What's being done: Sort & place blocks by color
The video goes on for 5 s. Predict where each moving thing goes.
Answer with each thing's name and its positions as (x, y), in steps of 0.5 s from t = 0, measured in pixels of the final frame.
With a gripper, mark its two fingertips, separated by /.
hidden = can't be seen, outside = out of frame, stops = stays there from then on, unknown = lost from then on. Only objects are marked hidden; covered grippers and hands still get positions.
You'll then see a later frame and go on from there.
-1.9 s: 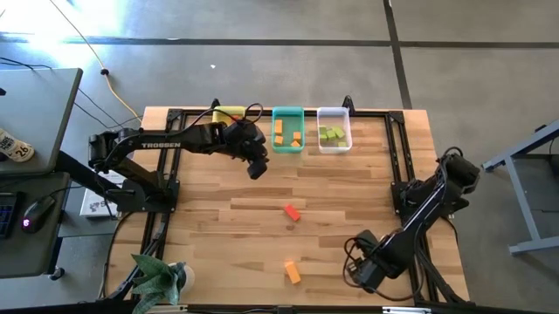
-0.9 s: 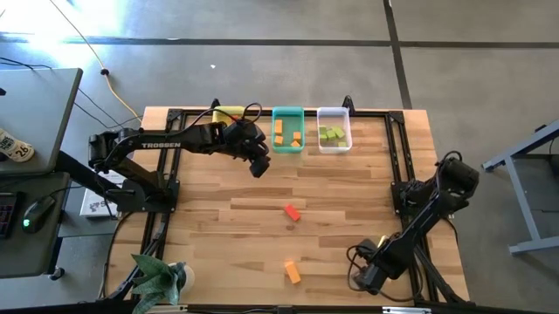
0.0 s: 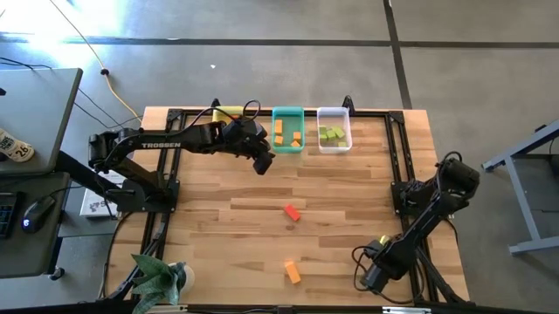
orange block: hidden hidden hidden hidden hidden hidden (316, 183) (303, 158) (289, 133) stops
robot's left gripper: (271, 150)/(275, 156) (271, 150)/(275, 156) (271, 149)/(275, 155) (270, 147)/(274, 153) (270, 147)/(274, 153) (270, 148)/(274, 154) (271, 148)/(274, 154) (270, 148)/(274, 154) (271, 149)/(274, 156) (278, 163)/(279, 171) (282, 170)/(281, 179)
robot's right gripper: (386, 279)/(396, 271) (391, 283)/(400, 275) (388, 283)/(397, 277) (386, 287)/(390, 284) (366, 282)/(371, 280) (336, 244)/(340, 244) (303, 175)/(306, 175) (299, 121)/(303, 119) (285, 134)/(288, 132) (285, 133)/(291, 130) (286, 126)/(295, 125)

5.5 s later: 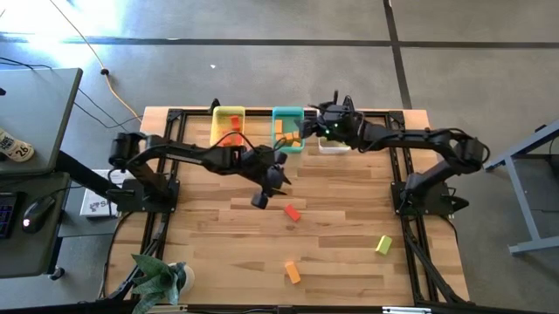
red block: (292, 212) (292, 212) (292, 212) (292, 212) (291, 209) (290, 206) (289, 188) hidden (226, 134) stops
robot's left gripper: (290, 185)/(286, 194) (293, 202)/(288, 209) (295, 210)/(289, 217) (295, 210)/(289, 216) (294, 207)/(289, 214) (292, 209)/(292, 210) (289, 189)/(288, 190) (258, 126)/(259, 128) (232, 115)/(233, 117) (231, 115)/(235, 119) (235, 114)/(242, 120)
robot's right gripper: (295, 120)/(305, 119) (298, 130)/(308, 128) (297, 137)/(307, 134) (296, 140)/(306, 137) (295, 141)/(306, 138) (296, 141)/(306, 138) (303, 128)/(313, 123) (314, 122)/(324, 115) (319, 128)/(329, 120) (319, 131)/(328, 123) (324, 149)/(333, 143)

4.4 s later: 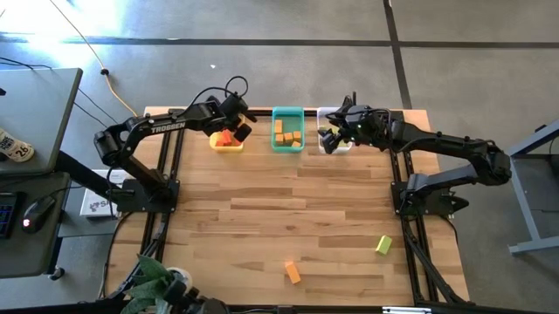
robot's left gripper: (231, 116)/(234, 119) (232, 113)/(239, 120) (245, 113)/(251, 120) (260, 124)/(264, 133) (266, 134)/(269, 143) (267, 135)/(269, 145) (266, 135)/(269, 144) (266, 135)/(269, 144) (266, 135)/(269, 144) (271, 130)/(275, 139) (274, 128)/(277, 137)
robot's right gripper: (319, 131)/(328, 123) (321, 140)/(331, 134) (335, 177)/(347, 176) (341, 201)/(354, 202) (357, 227)/(372, 229) (366, 236)/(381, 237) (374, 240)/(390, 242) (381, 242)/(397, 244) (377, 248)/(392, 250) (378, 248)/(389, 249) (378, 245)/(383, 246)

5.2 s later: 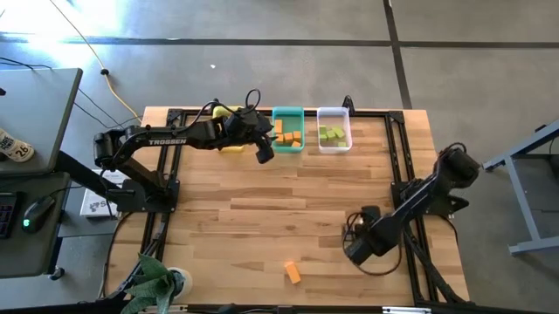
green block: hidden (347, 171) hidden hidden hidden hidden (328, 140) stops
robot's left gripper: (274, 128)/(278, 137) (278, 138)/(281, 147) (284, 159)/(286, 169) (285, 169)/(286, 179) (273, 165)/(274, 175) (258, 147)/(262, 156) (252, 134)/(256, 143) (247, 127)/(252, 136) (248, 130)/(253, 137) stops
robot's right gripper: (364, 233)/(369, 233) (347, 182)/(352, 181) (331, 130)/(336, 130) (327, 136)/(333, 134) (320, 142)/(329, 141) (298, 169)/(306, 169) (282, 182)/(287, 180) (277, 186)/(280, 180) (276, 217)/(284, 211) (285, 256)/(295, 250) (290, 266)/(300, 261)

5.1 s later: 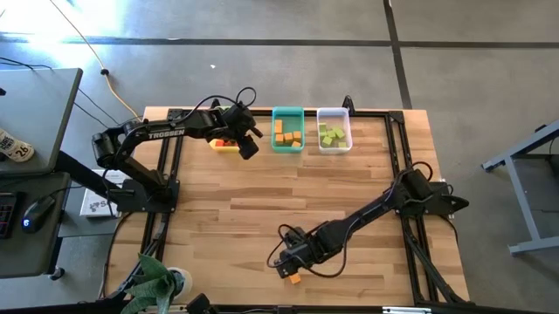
orange block: (293, 272) (293, 272) hidden hidden hidden hidden hidden hidden (284, 133) stops
robot's left gripper: (246, 132)/(251, 140) (246, 132)/(251, 139) (243, 135)/(248, 142) (246, 143)/(250, 150) (250, 143)/(253, 151) (250, 143)/(254, 151) (259, 143)/(264, 149) (257, 142)/(260, 149) (234, 156)/(235, 165) (221, 171)/(220, 180) (225, 177)/(223, 186)
robot's right gripper: (289, 268)/(299, 263) (288, 273)/(298, 268) (292, 272)/(300, 269) (289, 256)/(294, 255) (289, 201)/(294, 199) (290, 142)/(294, 140) (286, 120)/(290, 118) (283, 125)/(291, 122) (266, 127)/(274, 124) (250, 124)/(258, 117) (267, 129)/(275, 120)

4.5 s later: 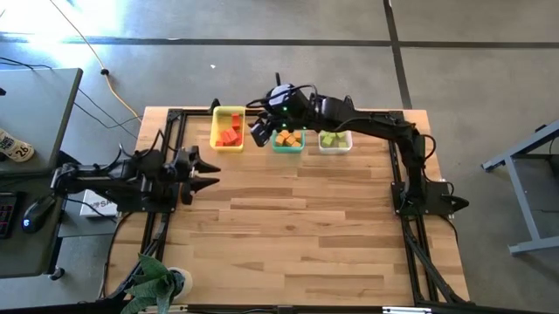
robot's right gripper: (250, 124)/(258, 117) (267, 129)/(275, 120) (299, 128)/(307, 117) (337, 130)/(347, 120) (341, 159)/(344, 148) (348, 174)/(350, 164) (350, 180)/(350, 171) (350, 175)/(352, 166) stops

